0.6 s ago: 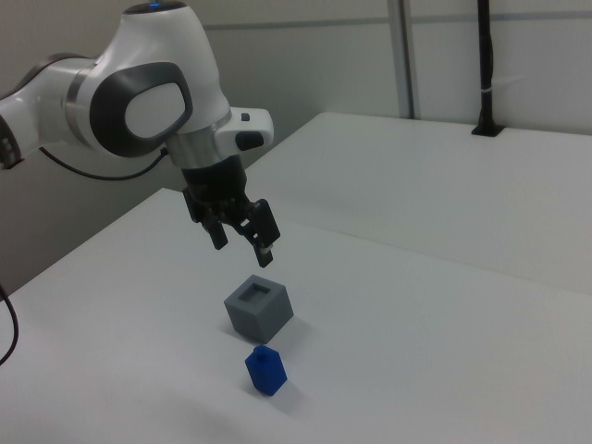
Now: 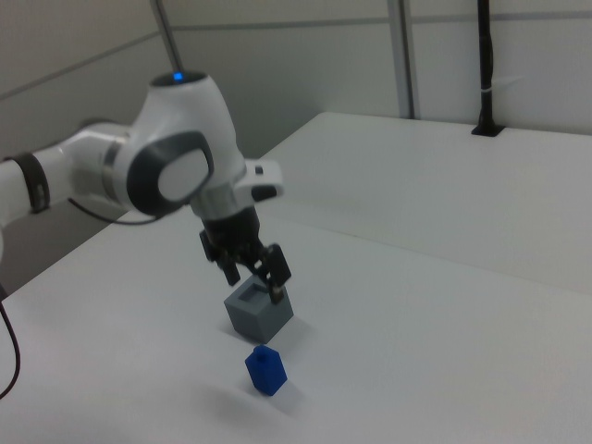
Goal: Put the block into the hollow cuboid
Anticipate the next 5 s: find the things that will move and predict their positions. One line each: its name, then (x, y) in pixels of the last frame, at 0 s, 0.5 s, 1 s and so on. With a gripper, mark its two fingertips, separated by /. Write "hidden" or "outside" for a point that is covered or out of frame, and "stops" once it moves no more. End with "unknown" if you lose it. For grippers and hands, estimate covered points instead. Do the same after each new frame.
blue block: (265, 371) (265, 371) (265, 371) (266, 340) (267, 308) (259, 289) (243, 285) (246, 283) (250, 281) (249, 283) (247, 286)
gripper: (278, 298)/(238, 282) (278, 343)/(244, 324) (280, 371)/(248, 354) (277, 375)/(260, 366) (272, 328)/(254, 320) (273, 284)/(255, 278) (247, 282)/(232, 275) (256, 278)/(241, 272) (258, 281)/(242, 276) stops

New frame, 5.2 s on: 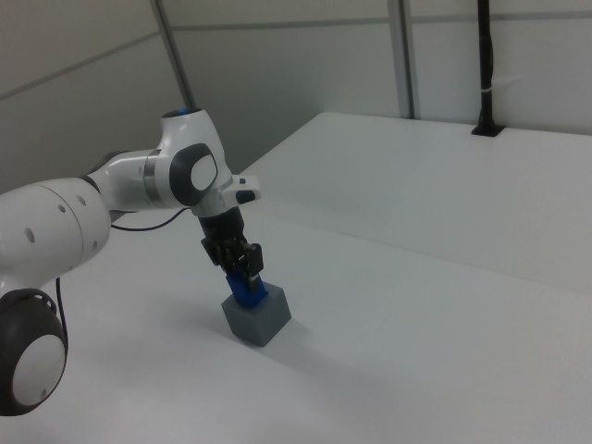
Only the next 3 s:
gripper: (255, 288)/(238, 283) (256, 290)/(236, 284) (256, 264)/(225, 256) (252, 251)/(216, 240) (275, 257)/(234, 241) (266, 259)/(226, 241) (264, 261)/(224, 243)

